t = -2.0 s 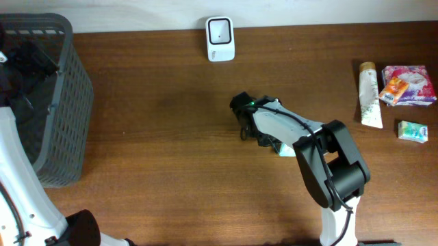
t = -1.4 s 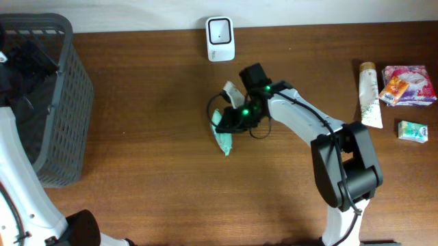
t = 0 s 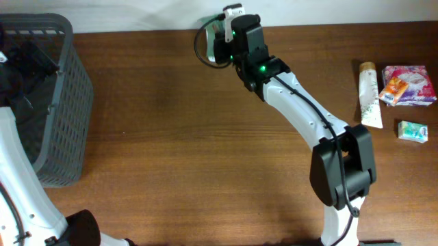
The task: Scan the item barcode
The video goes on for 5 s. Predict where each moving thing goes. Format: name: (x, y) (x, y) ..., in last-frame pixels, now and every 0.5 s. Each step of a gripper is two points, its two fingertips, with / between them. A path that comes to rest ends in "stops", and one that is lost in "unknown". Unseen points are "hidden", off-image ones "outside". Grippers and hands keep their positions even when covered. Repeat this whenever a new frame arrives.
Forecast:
teal wipes packet: (213, 38) (227, 12) (300, 50) (373, 89) (412, 113) (398, 115) stops
right gripper: (214, 44)/(218, 37) (227, 19)/(230, 14) (300, 53)/(301, 47) (373, 86)/(372, 80) (410, 105)/(407, 96) (390, 101)/(386, 86) (358, 169)/(381, 146) (337, 156)/(374, 140) (318, 147)/(361, 138) (300, 146)/(338, 144) (302, 147)/(342, 144)

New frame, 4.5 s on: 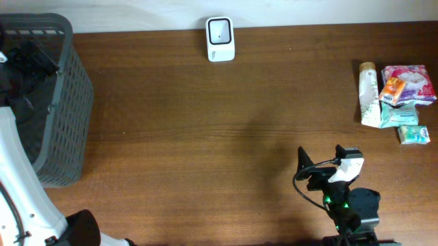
small orange packet: (393, 90) (393, 90) (393, 90) (393, 90) (393, 90) (392, 90) (385, 90) stops
left gripper: (29, 45)/(53, 70) (29, 45)/(53, 70) (29, 45)/(53, 70) (29, 45)/(53, 70) (29, 45)/(53, 70) (27, 47)/(52, 72) (16, 57)/(43, 82) (69, 90)/(109, 112) (93, 136)/(136, 144) (104, 154)/(147, 155) (104, 154)/(147, 154)

